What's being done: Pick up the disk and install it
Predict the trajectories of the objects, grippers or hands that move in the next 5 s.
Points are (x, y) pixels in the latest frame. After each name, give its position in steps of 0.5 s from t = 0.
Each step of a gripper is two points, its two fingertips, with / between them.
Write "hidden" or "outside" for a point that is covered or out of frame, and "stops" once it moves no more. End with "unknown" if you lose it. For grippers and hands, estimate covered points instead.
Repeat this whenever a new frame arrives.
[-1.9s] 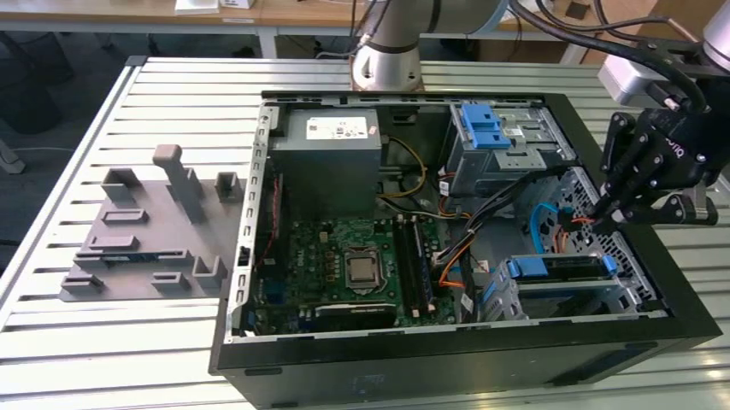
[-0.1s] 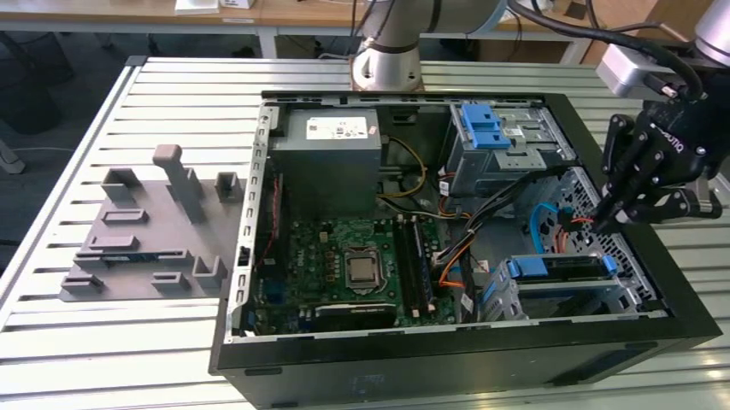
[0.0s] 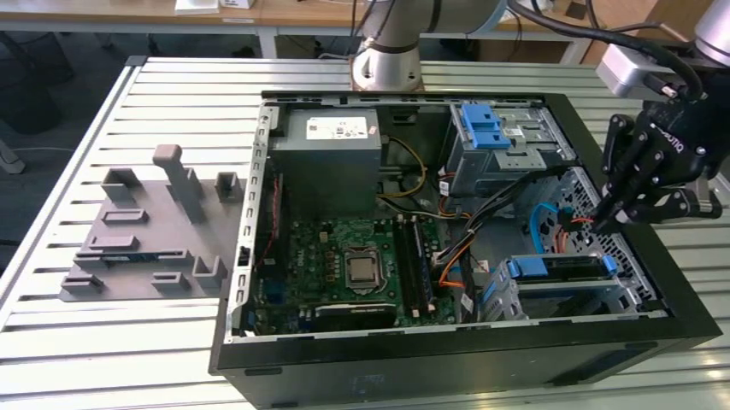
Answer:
gripper: (603, 219)/(609, 230) (604, 222)/(607, 227) (602, 223)/(605, 228) (598, 224)/(601, 229) (599, 225)/(602, 230) (594, 223)/(597, 228) (591, 223)/(593, 229) (592, 226)/(594, 231) (591, 229)/(593, 234) (593, 236)/(596, 242) (594, 237)/(596, 242)

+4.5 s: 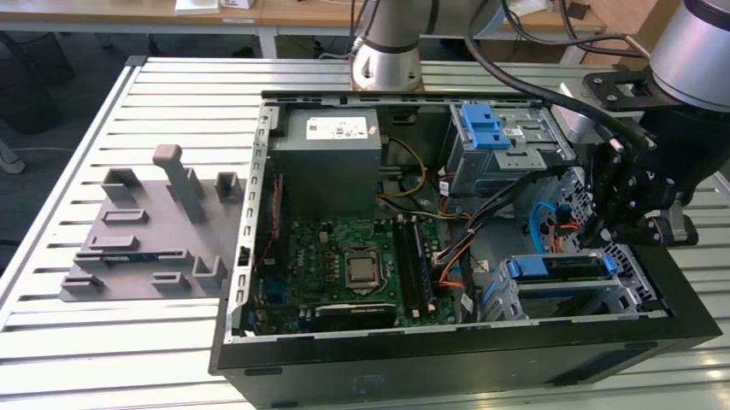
gripper: (593, 236)/(596, 242) (594, 237)/(596, 242) (596, 242)/(599, 248) (594, 243)/(597, 249) (591, 245)/(594, 250) (588, 246)/(591, 251) (586, 247)/(589, 252) stops

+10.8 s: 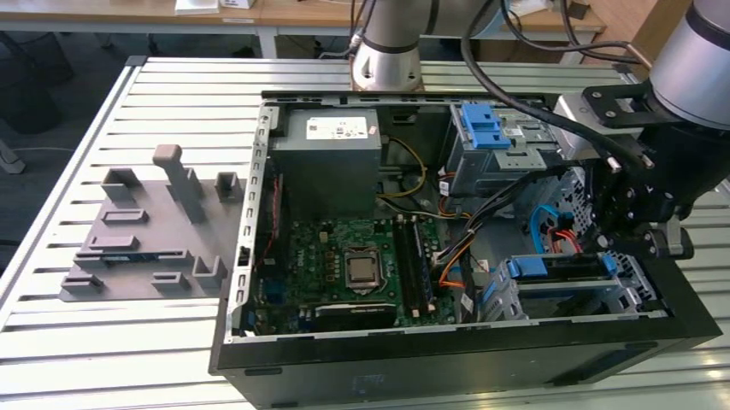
gripper: (593, 246)/(594, 247) (597, 242)/(597, 242) (593, 241)/(593, 241) (591, 240)/(591, 240) (588, 238)/(589, 239) (582, 237)/(582, 238) (579, 237)/(579, 237) (579, 234)/(579, 235) (577, 232)/(577, 232) (573, 228)/(573, 228) (571, 223)/(571, 224)

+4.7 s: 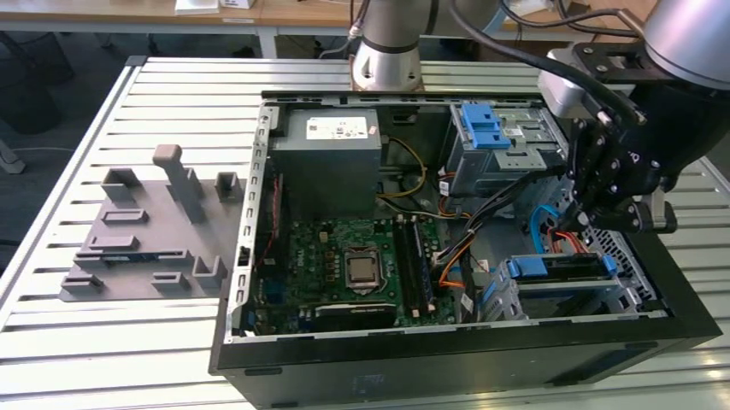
gripper: (572, 226)/(572, 226) (570, 221)/(571, 222) (570, 219)/(571, 219) (568, 215)/(568, 216) (567, 212)/(567, 213) (565, 210)/(565, 211) (563, 207)/(566, 213) (561, 206)/(567, 218) (560, 210)/(566, 222) (559, 213)/(565, 225) (558, 215)/(563, 227)

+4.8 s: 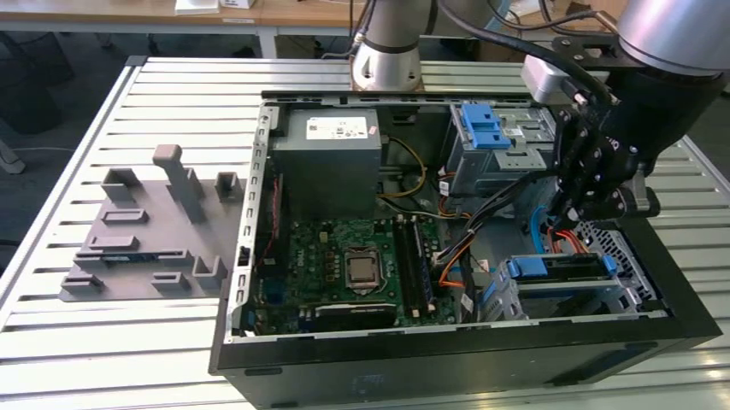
gripper: (558, 214)/(564, 226) (557, 216)/(562, 228) (557, 219)/(559, 224) (556, 218)/(558, 223) (556, 220)/(559, 225) (554, 217)/(556, 222) (554, 221)/(556, 226) (555, 226)/(557, 231) (556, 231)/(558, 236) (557, 234)/(560, 240) (559, 239)/(561, 244)

